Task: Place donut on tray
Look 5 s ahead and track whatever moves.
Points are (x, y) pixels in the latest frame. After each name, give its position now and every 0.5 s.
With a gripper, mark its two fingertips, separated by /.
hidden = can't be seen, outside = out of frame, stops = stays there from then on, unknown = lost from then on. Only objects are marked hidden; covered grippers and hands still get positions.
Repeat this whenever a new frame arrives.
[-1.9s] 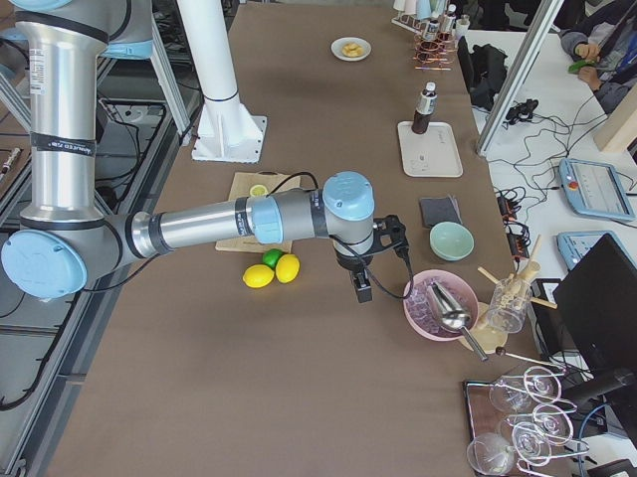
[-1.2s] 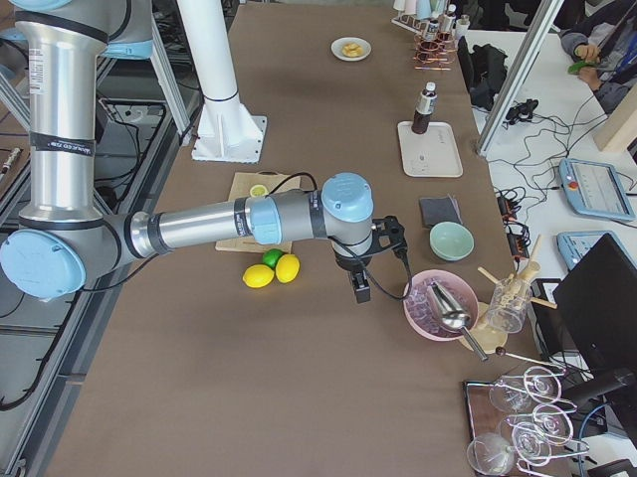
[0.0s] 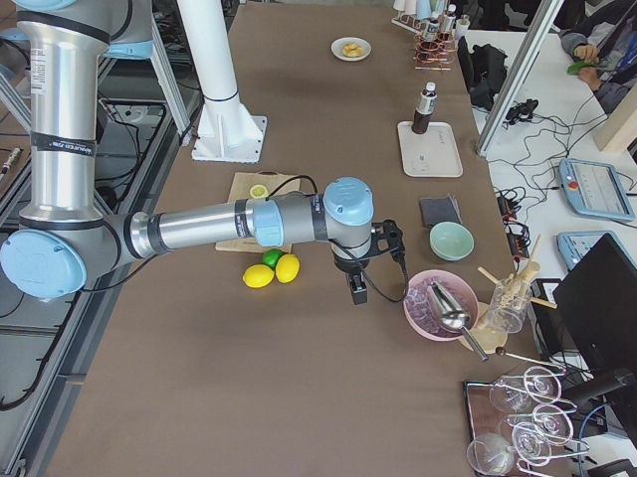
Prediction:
robot's left gripper: outside outside outside outside (352, 14)/(348, 22) (355, 26)/(353, 34) (356, 34)/(354, 42) (355, 37)/(353, 44) (354, 39)/(352, 44) (353, 40)/(352, 44) (354, 45)/(354, 46)

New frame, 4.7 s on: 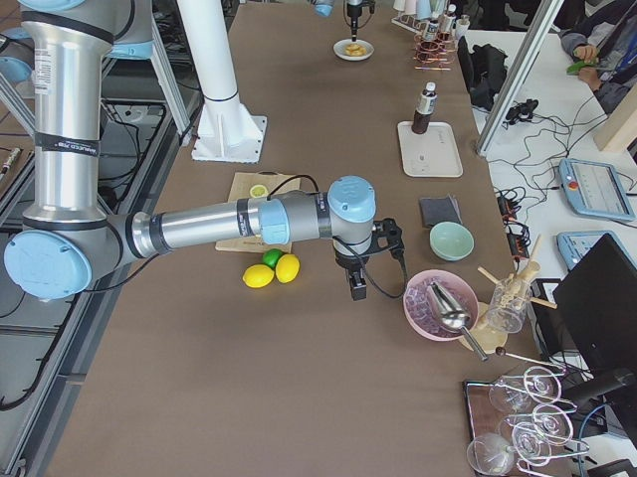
white plate: (353, 50) (361, 52) (368, 55) (370, 70) (373, 84) (372, 97) (367, 106) (365, 113) (363, 119) stops
golden donut: (355, 50) (362, 52) (369, 55) (371, 70) (374, 85) (375, 93) hidden hidden (364, 121) stops
robot's left gripper: (353, 42)/(353, 43) (356, 47)/(356, 47) (365, 45)/(365, 45) (372, 58)/(372, 58) (372, 69)/(372, 69) (363, 85)/(363, 85) (356, 95)/(357, 95) (351, 104)/(351, 104) stops
robot's right gripper: (348, 262)/(357, 294) (348, 262)/(357, 294) (349, 261)/(359, 293) (350, 261)/(359, 293) (354, 251)/(362, 283) (365, 207)/(366, 235) (365, 168)/(361, 193) (356, 136)/(350, 158) (352, 124)/(344, 145) (350, 132)/(347, 141) (350, 129)/(346, 139)

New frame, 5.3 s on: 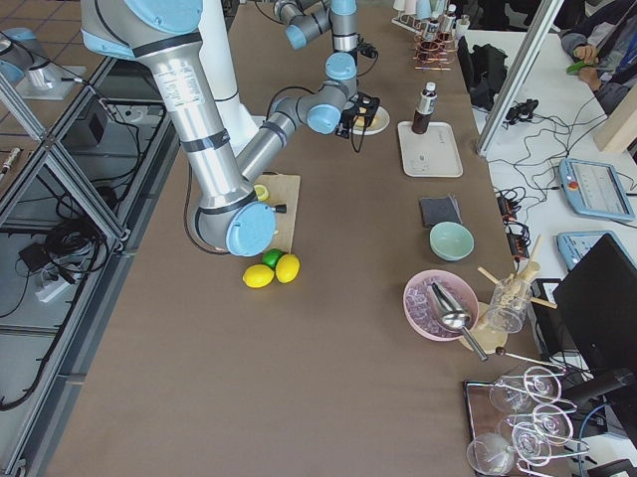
white plate: (362, 120) (366, 121) (370, 122) (380, 125) (404, 134) (429, 143) stops
golden donut: (365, 120) (369, 121) (373, 122) (383, 125) (407, 134) (431, 143) (435, 145) stops
robot's left gripper: (347, 105)/(348, 105) (347, 104)/(347, 104) (346, 103)/(348, 104) (343, 86)/(353, 93) (342, 82)/(351, 89) (342, 80)/(351, 87) (342, 75)/(350, 82) (348, 66)/(354, 74) (354, 50)/(356, 60) (359, 33)/(358, 43) (362, 13)/(357, 23)
robot's right gripper: (350, 129)/(347, 138) (348, 132)/(348, 133) (348, 132)/(348, 133) (362, 137)/(361, 138) (392, 143)/(391, 143) (409, 150)/(408, 151) (418, 153)/(417, 153) (414, 154)/(413, 154) (420, 151)/(412, 157) (425, 157)/(410, 173) (421, 195)/(412, 218)

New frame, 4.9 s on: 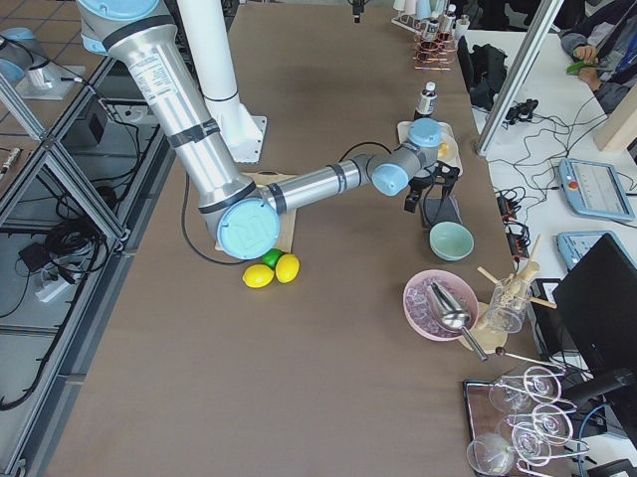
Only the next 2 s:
robot's left gripper: (361, 19)/(357, 29) (363, 2)/(357, 12) outside/(351, 1) stops
robot's right gripper: (423, 182)/(411, 203) (407, 230)/(404, 259) (372, 277)/(372, 310) (352, 297)/(354, 334) (341, 295)/(344, 332)

